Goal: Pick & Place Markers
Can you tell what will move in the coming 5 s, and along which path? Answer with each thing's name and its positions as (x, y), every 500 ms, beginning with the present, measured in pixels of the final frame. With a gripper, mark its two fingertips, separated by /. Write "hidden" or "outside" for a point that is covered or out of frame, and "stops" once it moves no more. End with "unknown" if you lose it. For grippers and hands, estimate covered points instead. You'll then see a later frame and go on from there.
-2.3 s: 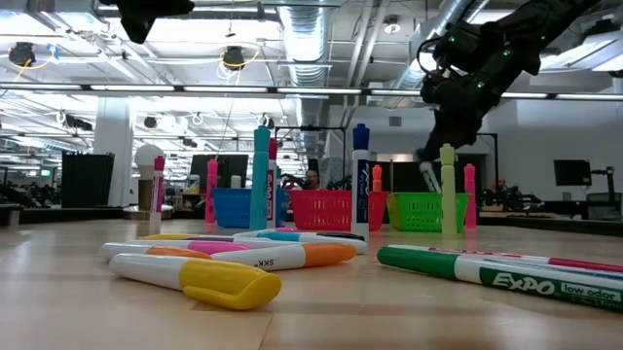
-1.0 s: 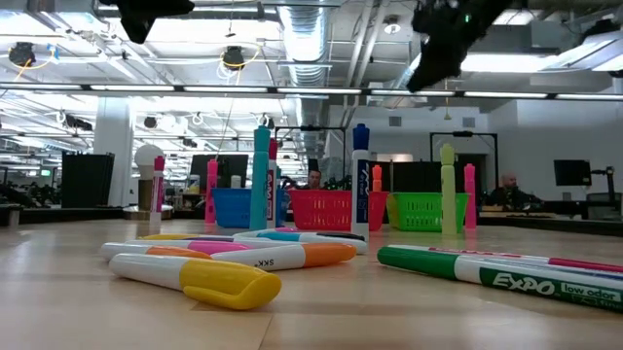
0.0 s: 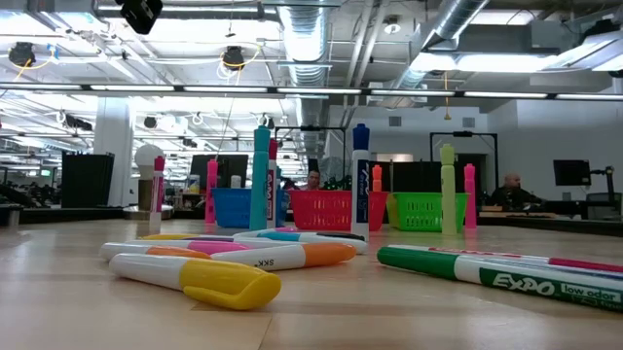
robot's right gripper: outside/(416, 1) (389, 49)/(399, 59) (443, 51)/(449, 54) (469, 49)/(471, 60) (407, 100)/(415, 116) (395, 128)/(400, 137) (380, 134)/(387, 142) (367, 141)/(379, 154) (360, 147)/(373, 158) (353, 140)/(365, 152) (347, 141)/(359, 154)

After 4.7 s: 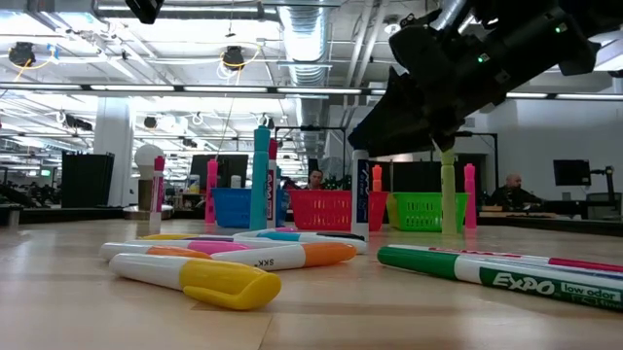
blue Expo marker: (360, 185) (360, 185) (360, 185) (352, 164) (339, 129) (364, 116) (390, 103) (413, 107) (421, 157) (430, 174) hidden
robot's right gripper: (350, 142)/(363, 154) (345, 137)/(357, 150) (347, 140)/(355, 149) (349, 138)/(352, 142) (330, 81)/(334, 88) outside outside/(390, 2) (394, 98)/(397, 100) (402, 146)/(405, 149) (407, 163)/(410, 165) (405, 162)/(410, 165)

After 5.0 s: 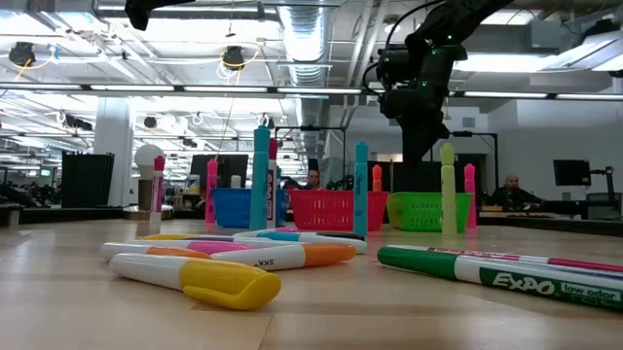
robot's left gripper: outside outside (203, 15)/(205, 8) (232, 60)/(231, 54) (243, 94)/(241, 88) (252, 144)/(251, 138) (249, 152)/(245, 148) (250, 148)/(245, 146) (251, 147)/(243, 142) (255, 153)/(246, 148) (262, 157)/(256, 152)
robot's right gripper: (405, 162)/(410, 165) (391, 130)/(398, 135) (383, 38)/(392, 44) outside outside outside outside outside outside outside outside

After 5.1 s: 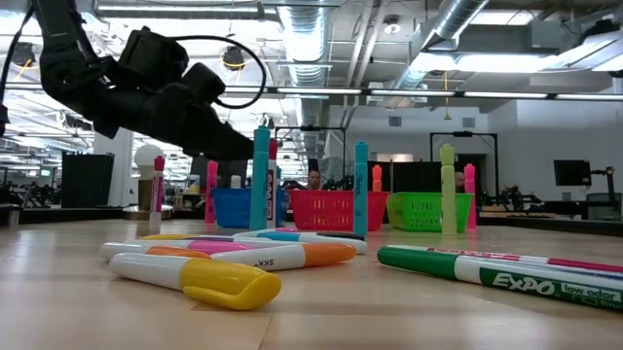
magenta Expo marker: (272, 187) (272, 187) (272, 187) (272, 187) (272, 186) (273, 180) (273, 176) (274, 158) (272, 127) (268, 83) (254, 17)
robot's left gripper: (264, 156)/(258, 151) (272, 156)/(267, 152) (279, 150)/(273, 145) (287, 156)/(282, 151) (286, 155)/(283, 152) (286, 154)/(284, 151) (286, 143)/(284, 141) (286, 126)/(285, 124) (281, 97)/(280, 95) (266, 47)/(266, 43) outside

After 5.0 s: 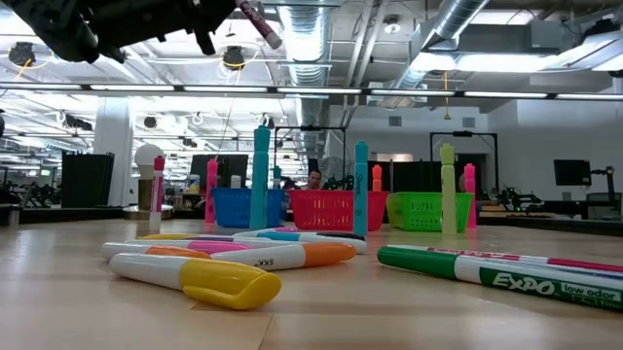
magenta Expo marker: (254, 17) (257, 22) (260, 23) (260, 23) (259, 22) (259, 21) (293, 34) (379, 103) (414, 147) (413, 154) hidden
robot's left gripper: outside (253, 0)/outside outside (258, 0)/outside outside outside outside (221, 19)/(225, 10) (221, 24)/(225, 16) (222, 39)/(226, 31) (222, 37)/(226, 29)
robot's right gripper: outside outside/(279, 12) (252, 20)/(267, 36) (254, 16)/(260, 24) (255, 16)/(257, 20) (254, 15)/(257, 19) (285, 28)/(287, 31) (375, 107)/(377, 109) (412, 154)/(415, 155) (408, 155)/(414, 157) (415, 144)/(420, 146)

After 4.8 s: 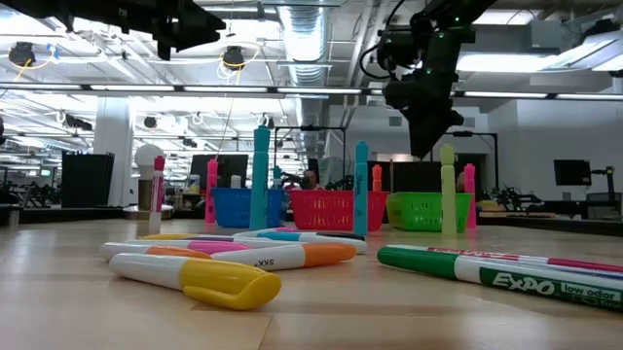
robot's left gripper: (222, 38)/(226, 29) (216, 50)/(220, 42) (181, 106)/(190, 99) (154, 104)/(166, 101) (154, 114)/(169, 112) (167, 106)/(177, 104) (151, 119)/(161, 116) (138, 145)/(151, 146) (126, 167)/(141, 170) (130, 167)/(145, 169) (139, 159)/(154, 161)
robot's right gripper: (415, 156)/(420, 157) (414, 112)/(419, 114) (424, 61)/(429, 63) (426, 41)/(430, 44) outside outside outside outside stops

